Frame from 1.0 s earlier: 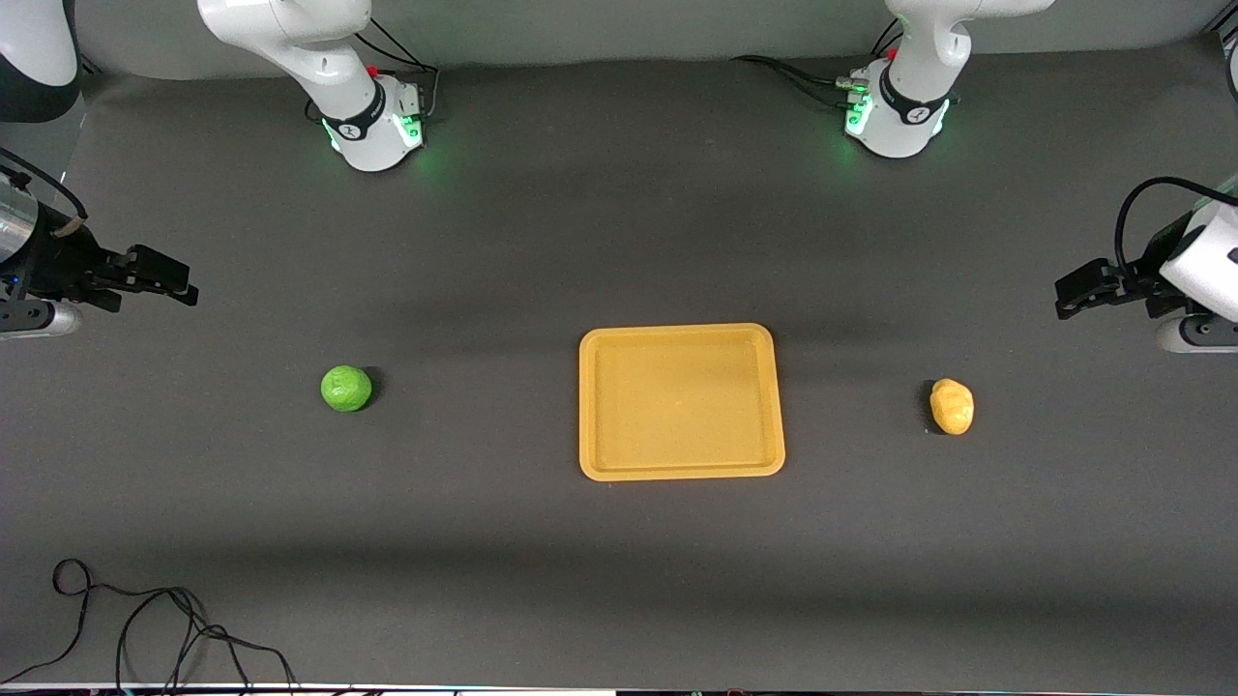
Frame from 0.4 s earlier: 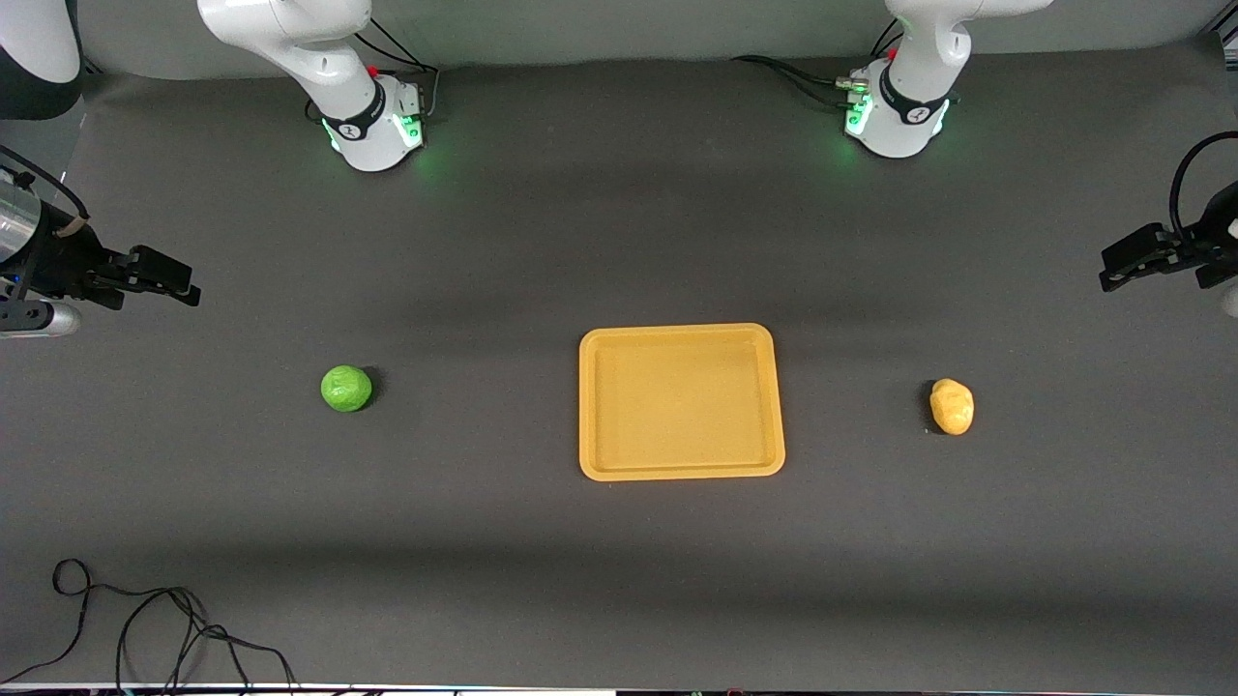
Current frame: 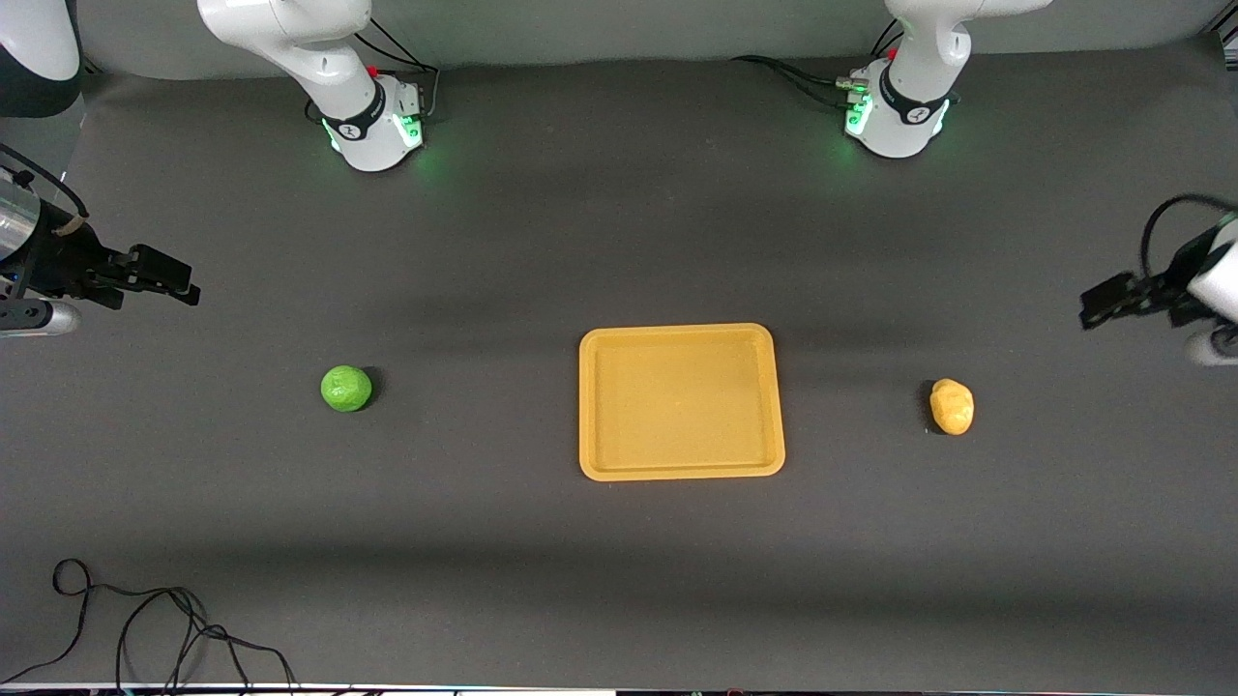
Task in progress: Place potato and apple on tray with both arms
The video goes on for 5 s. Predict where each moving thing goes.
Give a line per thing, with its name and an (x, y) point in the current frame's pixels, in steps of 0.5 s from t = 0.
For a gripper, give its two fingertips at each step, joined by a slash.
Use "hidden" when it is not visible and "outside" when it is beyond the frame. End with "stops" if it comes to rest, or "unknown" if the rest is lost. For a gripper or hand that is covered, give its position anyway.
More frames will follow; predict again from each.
green apple: (346, 389) (346, 389) (346, 389) (346, 389) (346, 389) (346, 389) (341, 390) (362, 390) (405, 389) (524, 384) (635, 384)
yellow potato: (952, 406) (952, 406) (952, 406) (956, 406) (881, 380) hidden hidden hidden (747, 391) stops
robot's left gripper: (1084, 325)/(1165, 322) (977, 387)/(1039, 388) (936, 407)/(989, 409) (941, 409)/(976, 409) (874, 386)/(914, 381) (756, 377)/(792, 372) (727, 389)/(761, 385) (726, 392)/(771, 387) (738, 398)/(792, 390) (882, 378)/(950, 368) (1037, 319)/(1116, 314)
robot's right gripper: (124, 302)/(195, 298) (126, 301)/(196, 297) (188, 322)/(253, 316) (238, 347)/(296, 342) (281, 357)/(333, 354) (302, 377)/(352, 374) (311, 384)/(358, 383) (317, 396)/(354, 396) (370, 383)/(413, 384) (513, 373)/(557, 376) (602, 395)/(643, 398)

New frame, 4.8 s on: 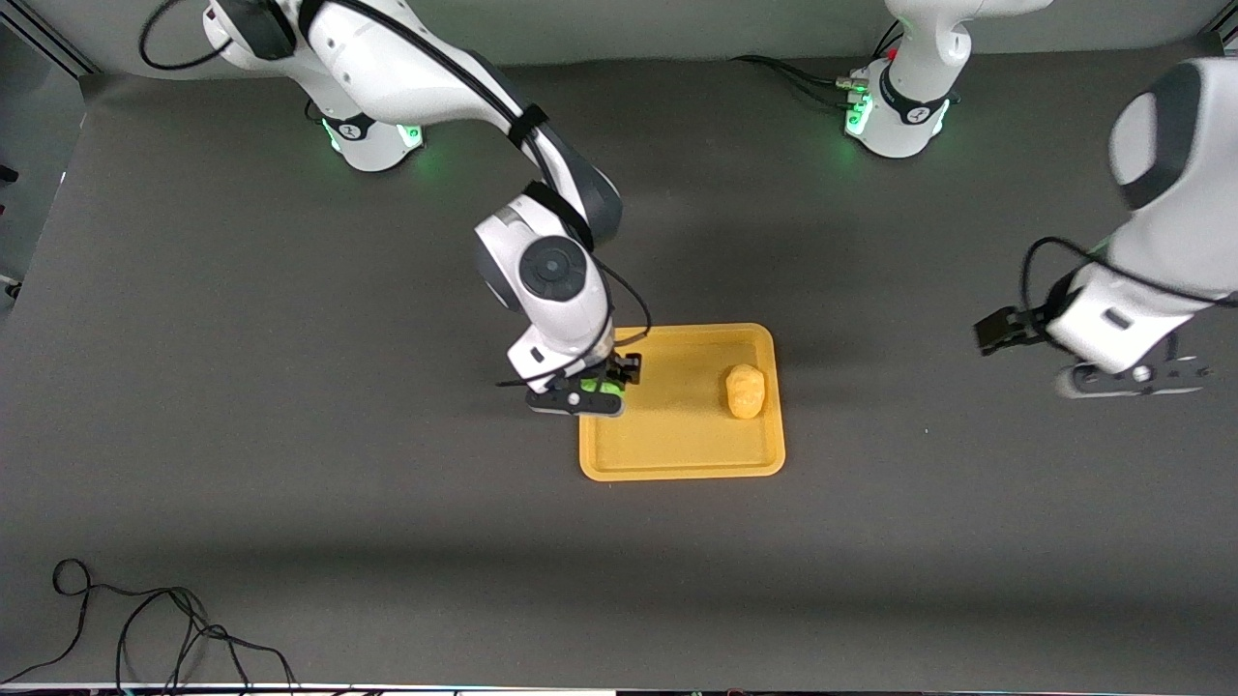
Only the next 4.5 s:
green apple: (609, 383) (668, 387) stops
robot's left gripper: (989, 347)/(1064, 342) (1060, 302)/(1142, 296) (1062, 294)/(1145, 288) (1084, 292)/(1166, 284) (1086, 291)/(1170, 282) (1080, 287)/(1164, 285) stops
robot's right gripper: (578, 383)/(620, 387) (641, 386)/(681, 389) (646, 385)/(685, 388) (642, 387)/(680, 391) (635, 388)/(686, 392) (602, 381)/(659, 389) (428, 374)/(492, 384) (263, 341)/(325, 354) (139, 313)/(204, 324) (119, 303)/(190, 310)

